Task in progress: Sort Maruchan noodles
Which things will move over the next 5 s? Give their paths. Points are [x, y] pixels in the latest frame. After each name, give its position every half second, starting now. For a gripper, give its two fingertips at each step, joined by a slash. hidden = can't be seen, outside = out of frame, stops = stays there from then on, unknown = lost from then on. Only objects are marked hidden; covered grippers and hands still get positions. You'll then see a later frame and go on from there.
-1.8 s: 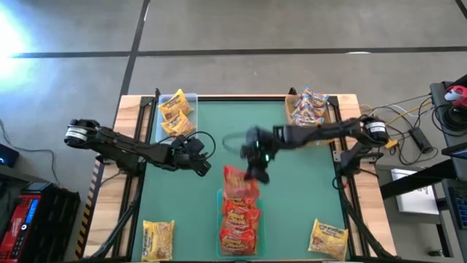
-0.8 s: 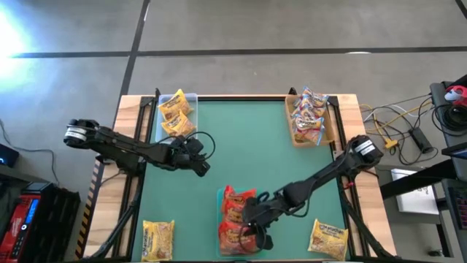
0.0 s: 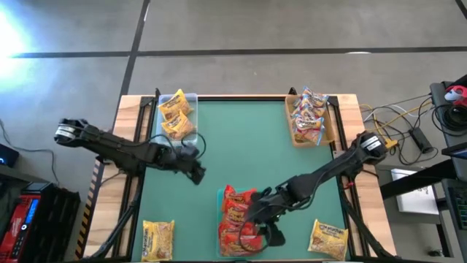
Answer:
yellow noodle packet: [158, 240] [158, 240] [158, 240] [168, 226] [183, 205] [195, 176] [196, 176] [194, 174] [192, 172] stops
robot's left gripper: [202, 163]/[206, 168] [179, 214]/[183, 219] [138, 239]/[145, 244] [152, 229]/[157, 235] [177, 195]/[181, 202] [194, 174]/[197, 181] [194, 196]/[198, 203] [178, 187]/[183, 193] [200, 197]/[204, 204] [170, 176]/[176, 181] [175, 178]/[181, 183]
robot's right gripper: [256, 235]/[253, 226] [259, 214]/[257, 205] [258, 213]/[256, 203] [258, 213]/[256, 203] [258, 212]/[256, 203] [257, 210]/[255, 201] [256, 205]/[254, 195] [256, 205]/[254, 196] [256, 204]/[254, 195] [256, 204]/[254, 195] [254, 197]/[253, 188]

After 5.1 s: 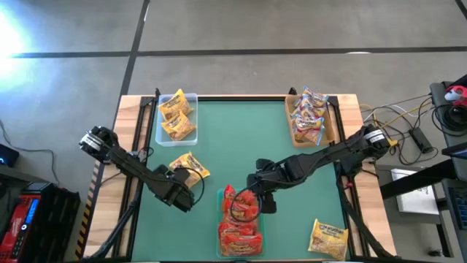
yellow noodle packet: [189, 170] [198, 162] [198, 162] [202, 158] [207, 155] [208, 157] [214, 154] [222, 148] [221, 147] stops
robot's left gripper: [176, 179]/[182, 184] [190, 173]/[195, 178] [195, 168]/[201, 172] [200, 168]/[205, 173] [208, 170]/[212, 175] [193, 159]/[199, 164] [194, 159]/[200, 163] [214, 155]/[219, 160] [220, 163]/[224, 168] [218, 153]/[222, 159] [225, 146]/[230, 151]
robot's right gripper: [254, 195]/[254, 186] [252, 181]/[252, 173] [236, 157]/[237, 150] [232, 150]/[234, 143] [233, 142]/[235, 136] [240, 143]/[243, 137] [243, 145]/[246, 139] [245, 145]/[247, 139] [245, 144]/[247, 138] stops

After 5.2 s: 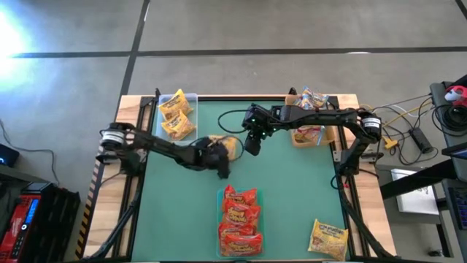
yellow noodle packet: [223, 148] [216, 160] [233, 153] [234, 152] stops
robot's left gripper: [220, 154]/[224, 160] [207, 159]/[211, 165] [210, 158]/[214, 164] [226, 152]/[230, 158] [223, 155]/[228, 160] [224, 154]/[229, 159] [224, 154]/[229, 159] [224, 154]/[229, 159] [224, 153]/[229, 158] [214, 147]/[220, 152] [211, 168]/[215, 175]
robot's right gripper: [246, 141]/[249, 135] [245, 140]/[247, 133] [239, 144]/[242, 138] [241, 140]/[245, 135] [244, 142]/[248, 136] [240, 144]/[244, 140] [237, 146]/[242, 142] [237, 154]/[240, 149] [237, 153]/[239, 150] [233, 146]/[234, 143] [238, 149]/[238, 146]

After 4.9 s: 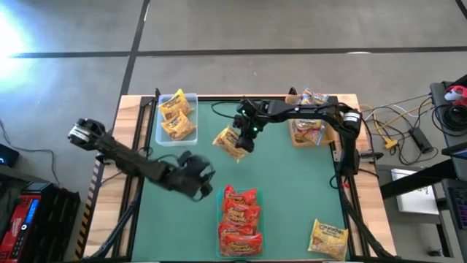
yellow noodle packet: [232, 144] [236, 160] [242, 164] [236, 159] [235, 159] [236, 159] [237, 155] [216, 136] [192, 119] [182, 125] [180, 125]
robot's left gripper: [211, 164]/[216, 170] [213, 168]/[217, 176] [216, 160]/[224, 172] [220, 160]/[227, 171] [228, 158]/[234, 170] [232, 158]/[236, 165] [232, 158]/[235, 162] [214, 138]/[217, 141] [188, 121]/[192, 123] [173, 121]/[177, 123] [173, 127]/[178, 129]
robot's right gripper: [236, 146]/[237, 143] [242, 161]/[241, 158] [249, 165]/[247, 161] [244, 159]/[242, 155] [242, 159]/[238, 154] [241, 160]/[238, 155] [247, 154]/[243, 146] [257, 134]/[257, 124] [268, 138]/[270, 129] [275, 142]/[277, 133] [275, 141]/[276, 132]

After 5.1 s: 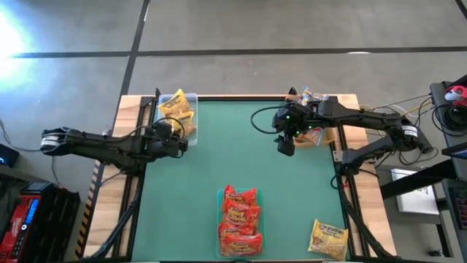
yellow noodle packet: [328, 240] [328, 240] [328, 240] [328, 240] [328, 240] [328, 240] [328, 240] [328, 240] [328, 241] [317, 232] [293, 200]
robot's left gripper: [175, 127]/[180, 129] [174, 130]/[179, 132] [167, 125]/[174, 128] [165, 124]/[173, 127] [174, 122]/[182, 125] [198, 125]/[205, 130] [212, 132]/[218, 137] [224, 128]/[230, 134] stops
robot's right gripper: [274, 141]/[276, 132] [274, 141]/[276, 132] [274, 141]/[276, 132] [275, 141]/[276, 132] [283, 147]/[286, 139] [296, 182]/[301, 175] [314, 222]/[319, 215] [329, 245]/[335, 239] [329, 249]/[334, 241] [315, 237]/[319, 229] [289, 208]/[291, 199]

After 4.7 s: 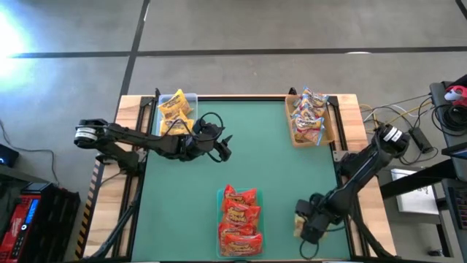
yellow noodle packet: [310, 226] [281, 183] [272, 170] [277, 168] [263, 159] [245, 145] stops
robot's left gripper: [225, 128]/[231, 135] [225, 128]/[231, 135] [224, 128]/[231, 135] [224, 129]/[230, 135] [224, 129]/[230, 136] [224, 131]/[230, 138] [222, 145]/[227, 152] [227, 149]/[232, 155] [228, 150]/[233, 156] [228, 153]/[234, 159] [230, 154]/[235, 159]
robot's right gripper: [305, 226]/[308, 218] [279, 188]/[282, 179] [271, 166]/[274, 158] [288, 177]/[292, 170] [268, 167]/[272, 159] [251, 153]/[255, 145] [252, 149]/[255, 141] [256, 143]/[259, 136] [256, 143]/[259, 135] [255, 141]/[259, 134] [257, 145]/[261, 138]

